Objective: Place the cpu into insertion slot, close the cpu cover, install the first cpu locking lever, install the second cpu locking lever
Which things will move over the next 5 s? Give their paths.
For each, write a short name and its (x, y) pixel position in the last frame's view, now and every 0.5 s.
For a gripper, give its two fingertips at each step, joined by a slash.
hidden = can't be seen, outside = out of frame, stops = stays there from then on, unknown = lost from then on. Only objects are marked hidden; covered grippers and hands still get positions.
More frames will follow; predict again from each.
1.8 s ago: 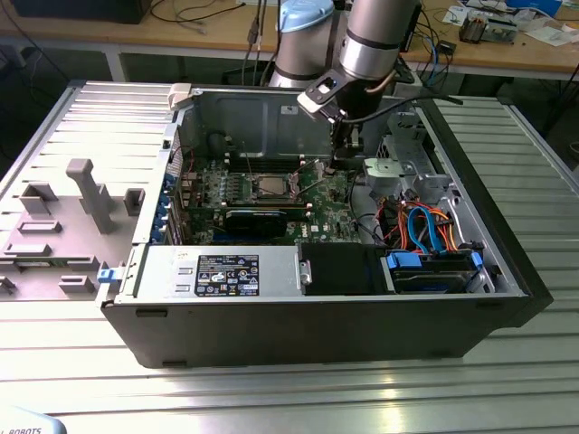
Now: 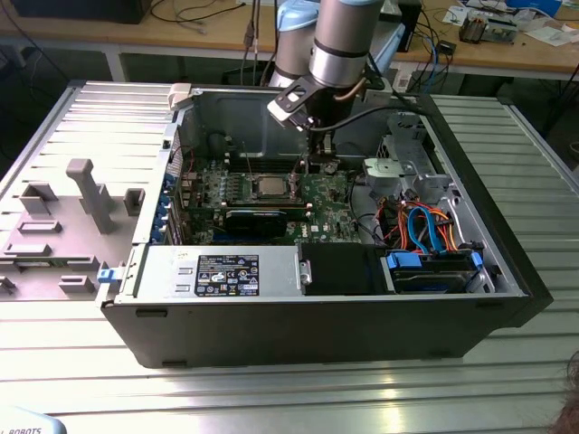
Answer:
metal CPU cover: (295, 175) (287, 179) (278, 182) (273, 185) stops
gripper: (313, 176)/(313, 175) (307, 176)/(307, 175) (301, 175)/(300, 175) (294, 175)/(294, 175) (288, 175)/(288, 175) (282, 175)/(282, 175) (277, 175)/(277, 175) (272, 175)/(271, 175) (269, 178)/(269, 178) (268, 182)/(268, 181) (266, 185)/(266, 184)

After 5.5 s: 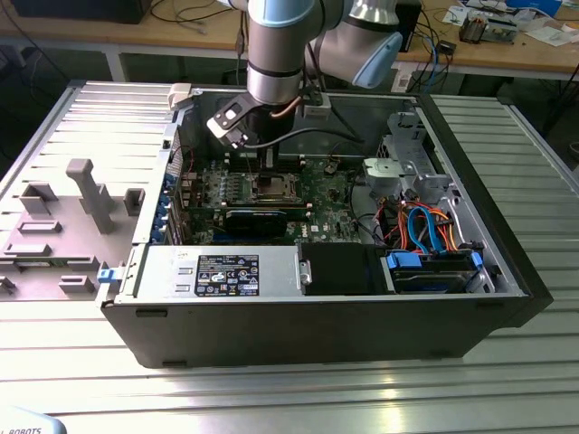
gripper: (265, 187)/(265, 187) (265, 188)/(265, 188) (264, 189)/(264, 189) (267, 189)/(267, 189) (269, 189)/(269, 188) (271, 186)/(271, 186) (273, 185)/(273, 184) (274, 181)/(274, 181) (274, 176)/(274, 176) (274, 170)/(274, 170) (274, 164)/(274, 164)

